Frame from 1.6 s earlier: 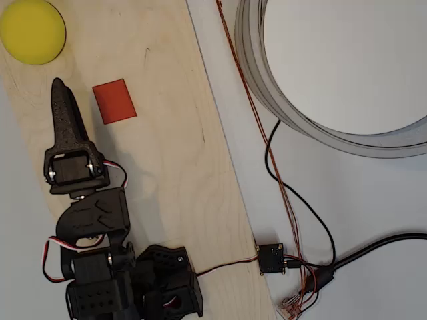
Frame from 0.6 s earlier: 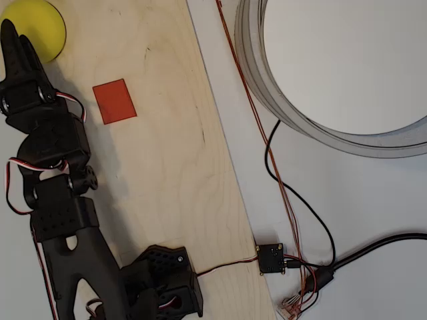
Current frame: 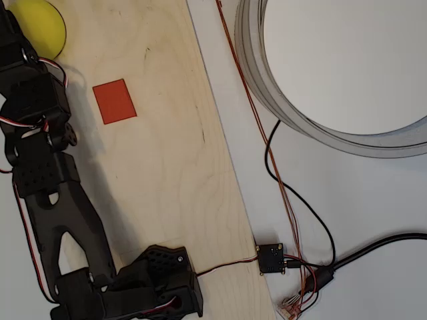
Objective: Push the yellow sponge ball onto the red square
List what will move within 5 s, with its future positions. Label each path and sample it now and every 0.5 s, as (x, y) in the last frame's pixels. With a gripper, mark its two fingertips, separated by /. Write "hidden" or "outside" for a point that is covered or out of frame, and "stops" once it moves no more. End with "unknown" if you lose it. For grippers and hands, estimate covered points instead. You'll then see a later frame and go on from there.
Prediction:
yellow sponge ball: (33, 31) (34, 33) (35, 34) (38, 41) (46, 61) (55, 83) (63, 103) (68, 114) stops
gripper: (1, 5)/outside outside outside (25, 13)/outside (36, 35)/(33, 20) (48, 60)/(45, 46) (57, 82)/(54, 68) (60, 89)/(58, 76) (61, 86)/(59, 74) (38, 88)/(34, 76) outside

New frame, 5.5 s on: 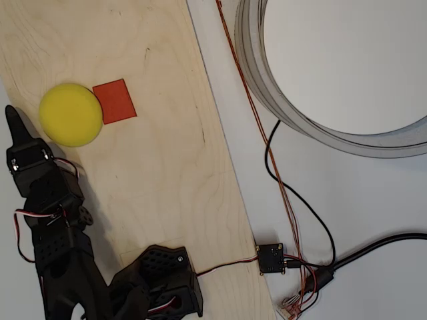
yellow sponge ball: (71, 115) (71, 115) (76, 111) (87, 105) (94, 100) (96, 99) (96, 99) (96, 99) (97, 98) (100, 97) (106, 95)
gripper: (12, 120)/(8, 108) (28, 121)/(25, 109) (44, 118)/(41, 107) (52, 115)/(49, 104) (59, 110)/(57, 99) (65, 106)/(64, 96) (67, 103)/(66, 94) (45, 111)/(42, 102) (52, 100)/(50, 90) (60, 90)/(59, 79) (68, 87)/(67, 77)

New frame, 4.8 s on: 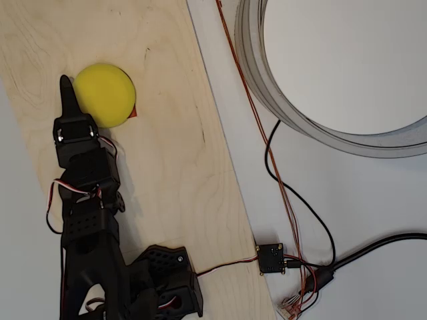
gripper: (66, 88)/(66, 77) (71, 86)/(71, 76) (63, 89)/(62, 80) (63, 74)/(61, 66) (77, 46)/(74, 38) (89, 44)/(88, 35) (91, 50)/(91, 42) (95, 62)/(96, 55) (96, 70)/(97, 63) (95, 76)/(95, 69) (44, 43)/(39, 39)

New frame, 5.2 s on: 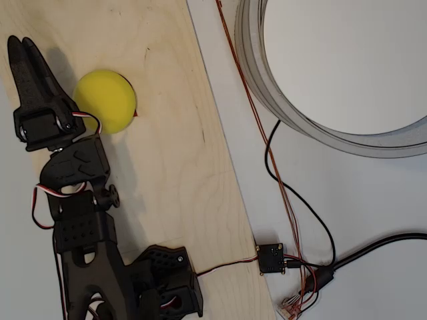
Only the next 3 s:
gripper: (21, 34)/(13, 33) outside (3, 32)/(2, 32) outside (3, 33)/outside (3, 37)/(1, 37) (8, 38)/(8, 38)

